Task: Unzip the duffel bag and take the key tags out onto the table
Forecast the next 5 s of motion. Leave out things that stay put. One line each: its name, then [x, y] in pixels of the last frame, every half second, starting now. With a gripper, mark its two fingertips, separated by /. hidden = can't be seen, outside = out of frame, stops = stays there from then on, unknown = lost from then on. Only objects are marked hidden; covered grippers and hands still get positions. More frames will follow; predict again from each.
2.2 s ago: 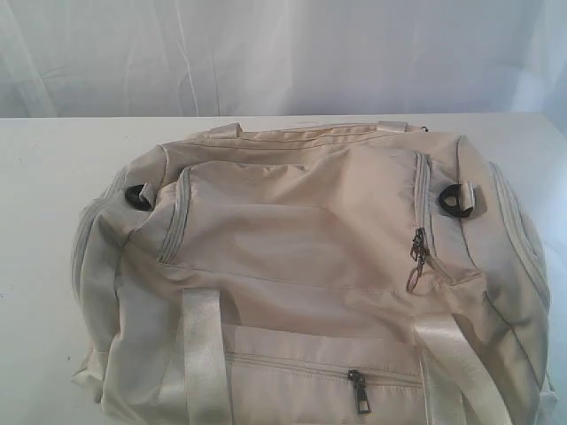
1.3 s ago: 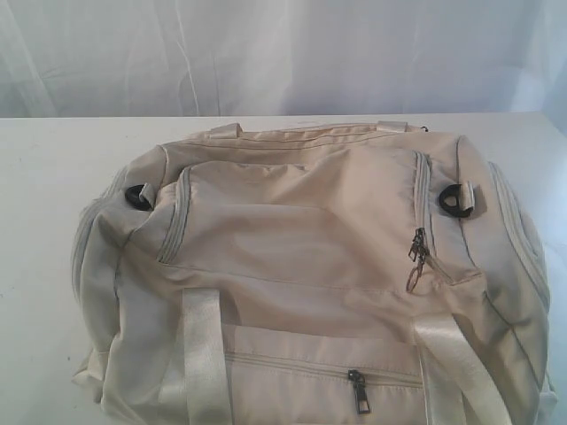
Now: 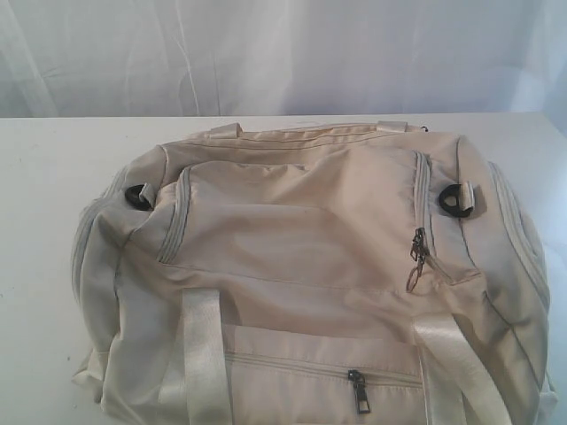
robot's left gripper: outside outside outside outside outside/[1, 327] [47, 314]/[49, 319] [87, 364]/[88, 369] [103, 375]/[104, 380] [103, 373]/[104, 378] [103, 373]/[104, 378] [111, 352]/[112, 357]
robot's right gripper: outside outside outside outside outside outside [459, 180]/[460, 180] [480, 254]/[480, 254] [432, 301]/[469, 280] [448, 305]/[464, 296] [480, 277]/[480, 276]

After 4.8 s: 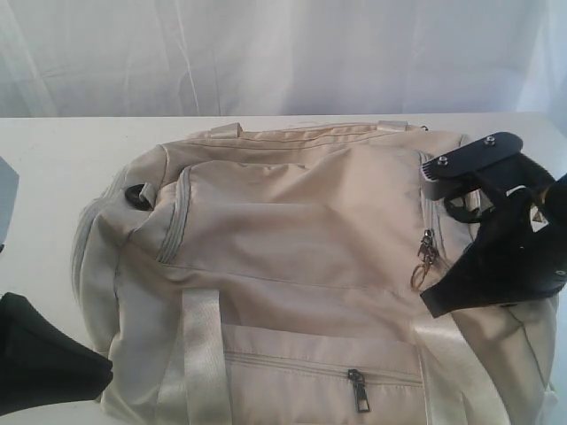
robot's left gripper: [104, 372]/[105, 378] [195, 282]/[197, 285] [388, 242]/[400, 255] [408, 232]/[435, 257] [427, 245]/[441, 255] [416, 236]/[427, 246] [407, 220]/[420, 230] [380, 201]/[392, 207] [387, 214]/[399, 219] [399, 188]/[411, 193] [409, 165]/[421, 169]
robot's right gripper: [467, 290]/[467, 289] [486, 272]/[486, 272] [536, 236]/[536, 236] [540, 235]/[541, 235] [540, 235]/[541, 235] [540, 235]/[541, 235] [503, 239]/[512, 236] [443, 262]/[487, 238] [419, 269]/[460, 239] [414, 274]/[428, 265] [424, 278]/[426, 277]

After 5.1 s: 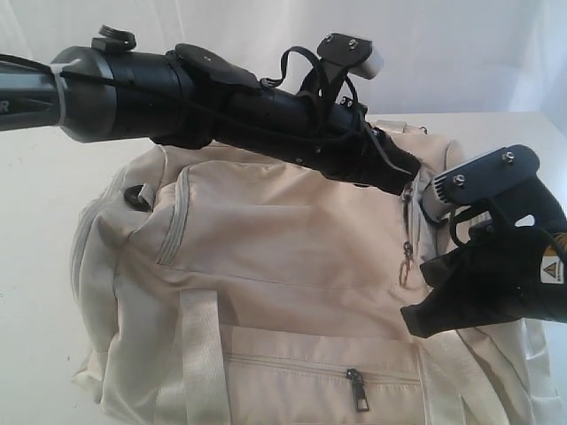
robot's left gripper: [410, 160]/[422, 164] [419, 126]/[430, 128] [404, 115]/[407, 116] [384, 135]/[386, 135] [428, 145]/[464, 154] [433, 162]/[462, 169] [439, 180]/[443, 181] [435, 157]/[450, 163] [445, 172]/[468, 196] [446, 169]/[455, 177] [441, 144]/[450, 153]
robot's right gripper: [425, 279]/[427, 278] [439, 281]/[441, 280] [448, 290]/[449, 289] [437, 295]/[467, 283] [534, 287]/outside [534, 282]/outside [533, 281]/outside [533, 280]/outside stops

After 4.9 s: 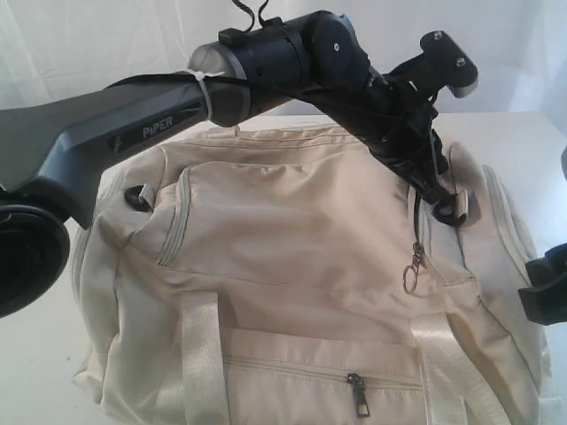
robot's left gripper: [444, 154]/[453, 162] [427, 125]/[437, 132] [424, 118]/[434, 124] [427, 111]/[437, 116] [409, 110]/[418, 116] [398, 120]/[406, 127] [352, 118]/[361, 123] [313, 129]/[321, 134] [304, 133]/[313, 138] [336, 120]/[344, 124] [336, 124]/[345, 128]
robot's right gripper: [531, 277]/outside [483, 233]/[548, 214] [444, 250]/[504, 233] [512, 256]/[522, 254] [524, 262]/[534, 260] [527, 265]/[537, 263] [530, 265]/[539, 263] [533, 265]/[542, 263] [533, 264]/[542, 262] [472, 155]/[541, 128] [422, 110]/[463, 86]

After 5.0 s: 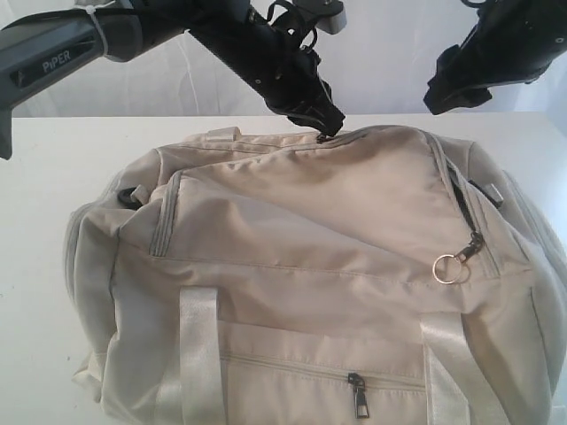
robot's left gripper: [336, 124]/[345, 128] [337, 124]/[345, 128] [318, 123]/[327, 126] [269, 117]/[277, 120] [217, 113]/[220, 114] [272, 116]/[278, 135] [275, 135]/[276, 157] [266, 151]/[266, 154] [246, 136]/[246, 139] [207, 145]/[207, 148] [166, 117]/[167, 120]
robot's right gripper: [422, 110]/[463, 86] [383, 154]/[412, 140] [401, 150]/[404, 148] [405, 148]/[409, 146] [409, 144]/[413, 143] [406, 145]/[410, 144] [405, 153]/[409, 152] [405, 153]/[409, 152] [403, 153]/[407, 152] [406, 153]/[410, 153] [411, 151]/[415, 151]

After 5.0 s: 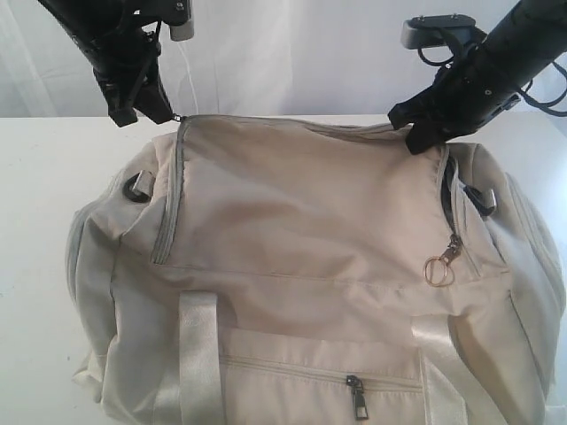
robot's left gripper: [166, 117]/[167, 120] [154, 144]/[155, 147] [145, 184]/[146, 186] [136, 233]/[136, 236] [124, 297]/[125, 300] [145, 273]/[146, 276] [157, 238]/[158, 241] [154, 231]/[155, 234] [152, 234]/[153, 237] stops
robot's right gripper: [411, 151]/[415, 151] [412, 151]/[416, 150] [412, 151]/[416, 150] [412, 151]/[416, 150] [408, 153]/[412, 153] [377, 125]/[421, 122] [242, 137]/[286, 135] [206, 192]/[250, 192] [161, 211]/[211, 210] [183, 194]/[188, 194] [202, 170]/[229, 156]

